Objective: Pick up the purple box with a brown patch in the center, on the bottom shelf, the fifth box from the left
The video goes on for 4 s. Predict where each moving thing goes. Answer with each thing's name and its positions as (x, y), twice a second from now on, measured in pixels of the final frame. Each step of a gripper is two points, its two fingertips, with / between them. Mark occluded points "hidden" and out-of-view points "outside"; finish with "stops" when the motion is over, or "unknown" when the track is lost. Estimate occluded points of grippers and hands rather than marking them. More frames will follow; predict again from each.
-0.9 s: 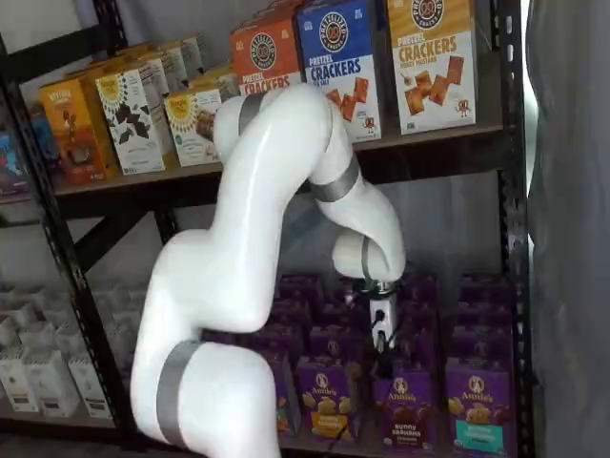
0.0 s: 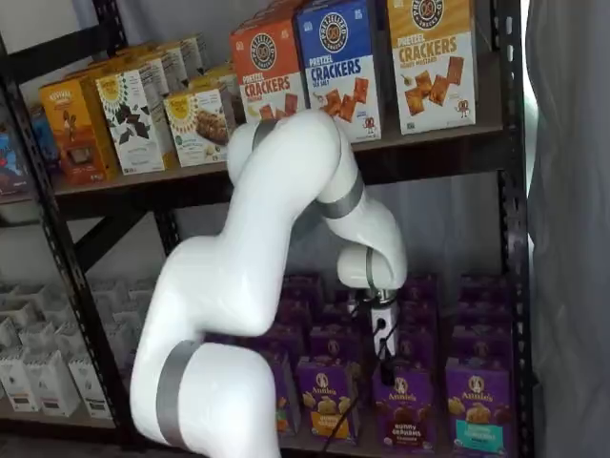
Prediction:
purple Annie's Bunny Grahams box with brown patch: (404, 409) (404, 409) (404, 409) (404, 409) (404, 409) (404, 409) (405, 409) (403, 413) (393, 419)
gripper: (388, 380)/(392, 351) (393, 389)/(396, 359) (393, 394)/(396, 363) (394, 394)/(396, 369) (393, 394)/(395, 372) (394, 392)/(395, 377) (395, 391)/(396, 380) (392, 393)/(393, 382) (383, 397)/(385, 386)

